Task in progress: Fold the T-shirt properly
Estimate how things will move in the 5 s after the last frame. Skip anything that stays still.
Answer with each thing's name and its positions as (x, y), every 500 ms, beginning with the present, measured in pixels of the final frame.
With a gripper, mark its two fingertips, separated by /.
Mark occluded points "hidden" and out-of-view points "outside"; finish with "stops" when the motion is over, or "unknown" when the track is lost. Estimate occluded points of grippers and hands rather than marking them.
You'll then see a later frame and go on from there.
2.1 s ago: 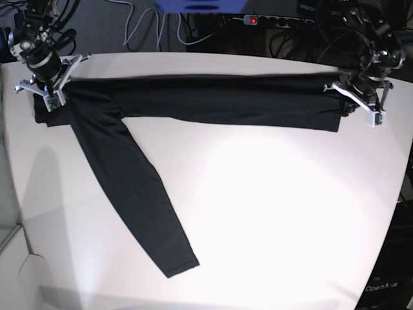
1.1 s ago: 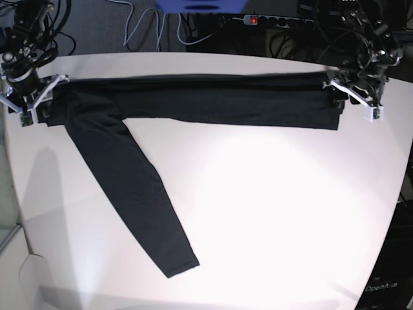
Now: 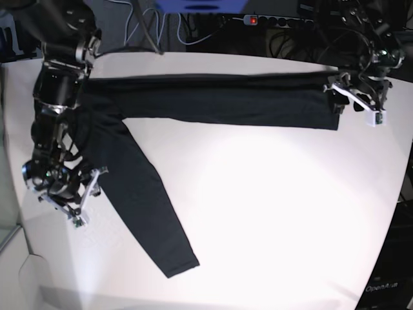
black long-sleeved T-shirt: (172, 128) (172, 128) (172, 128) (172, 128) (171, 127) (172, 123) (183, 115) (189, 111) (192, 108) stops
robot's left gripper: (353, 107)/(333, 108) (353, 107)/(333, 109) (353, 107)/(333, 108) (354, 107)/(333, 109) (353, 106)/(333, 108) (353, 107)/(333, 108) (353, 107)/(333, 109) (354, 108)/(334, 109) (358, 116)/(338, 117) stops
robot's right gripper: (99, 188)/(83, 195) (125, 211)/(110, 215) (132, 202)/(117, 205) (126, 197)/(125, 198) (124, 191)/(123, 191) (123, 196)/(122, 197) (181, 157)/(179, 158) (201, 132)/(199, 133) (220, 93)/(219, 94) (255, 78)/(254, 79) (197, 113)/(196, 114)

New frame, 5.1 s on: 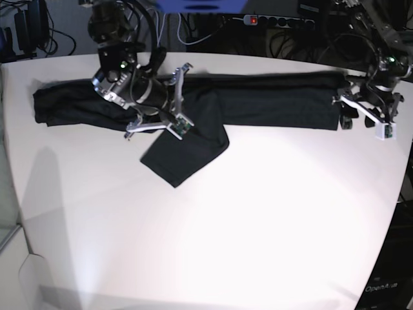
robot's left gripper: (362, 122)/(341, 122) (340, 199)/(316, 195) (196, 229)/(179, 207) (140, 185)/(144, 161) (153, 182)/(160, 160) (167, 189)/(162, 166) (157, 184)/(145, 163) (162, 170)/(149, 151) (160, 165)/(157, 161) (173, 175)/(173, 175) (148, 178)/(148, 178)
robot's right gripper: (188, 115)/(187, 117) (93, 133)/(91, 134) (24, 91)/(22, 91) (21, 67)/(19, 67) (23, 65)/(21, 65) (24, 66)/(22, 66) (28, 70)/(26, 70) stops

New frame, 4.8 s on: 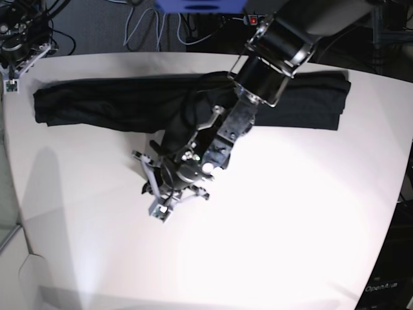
robot's left gripper: (152, 185)/(152, 185) (188, 168)/(187, 168) (242, 145)/(242, 145) (303, 125)/(303, 125) (331, 110)/(331, 110) (343, 103)/(343, 103) (340, 96)/(340, 96) (336, 96)/(336, 96) (335, 83)/(323, 80) (347, 79)/(331, 76) (352, 82)/(338, 81)
robot's right gripper: (28, 68)/(26, 68) (27, 74)/(25, 74) (27, 82)/(25, 82) (33, 83)/(31, 83) (29, 88)/(27, 88) stops

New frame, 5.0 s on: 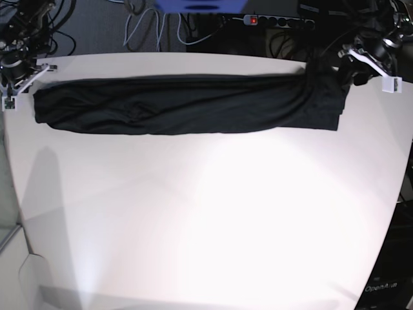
robot's left gripper: (352, 82)/(338, 81) (341, 85)/(327, 83) (350, 91)/(335, 88) (348, 87)/(334, 86) (340, 89)/(326, 87) (332, 88)/(332, 88) (333, 107)/(333, 107) (344, 114)/(344, 114) (342, 107)/(342, 107) (362, 105)/(343, 107) (363, 98)/(344, 100)
robot's right gripper: (29, 89)/(27, 89) (29, 90)/(27, 90) (36, 91)/(34, 91) (35, 88)/(33, 88) (35, 88)/(33, 88) (35, 88)/(33, 88) (35, 88)/(33, 88) (32, 89)/(30, 89) (32, 89)/(30, 89) (32, 89)/(30, 89) (42, 109)/(40, 109)

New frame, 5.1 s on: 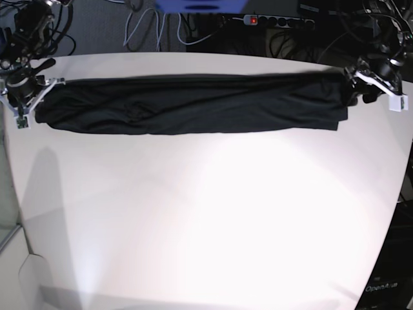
black long-sleeved T-shirt: (192, 104) (192, 104) (192, 104) (191, 103) (191, 108) (186, 108) (171, 108) (157, 107) (153, 108) (148, 108) (146, 108)
robot's left gripper: (362, 99)/(343, 100) (348, 96)/(330, 99) (331, 100)/(312, 101) (323, 95)/(320, 95) (325, 116)/(322, 116) (312, 120)/(308, 120) (284, 129)/(280, 129) (245, 125)/(240, 125) (211, 122)/(206, 122) (192, 120)/(188, 119) (183, 125)/(178, 124)

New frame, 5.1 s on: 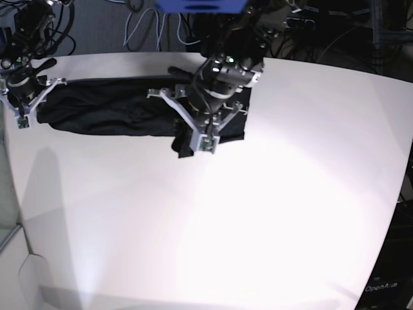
robot's left gripper: (181, 125)/(177, 124) (173, 117)/(169, 116) (178, 121)/(159, 116) (171, 124)/(149, 117) (176, 130)/(175, 130) (168, 127)/(168, 127) (143, 138)/(143, 138) (190, 131)/(190, 131) (169, 120)/(169, 120) (131, 126)/(131, 126) (180, 124)/(180, 124)

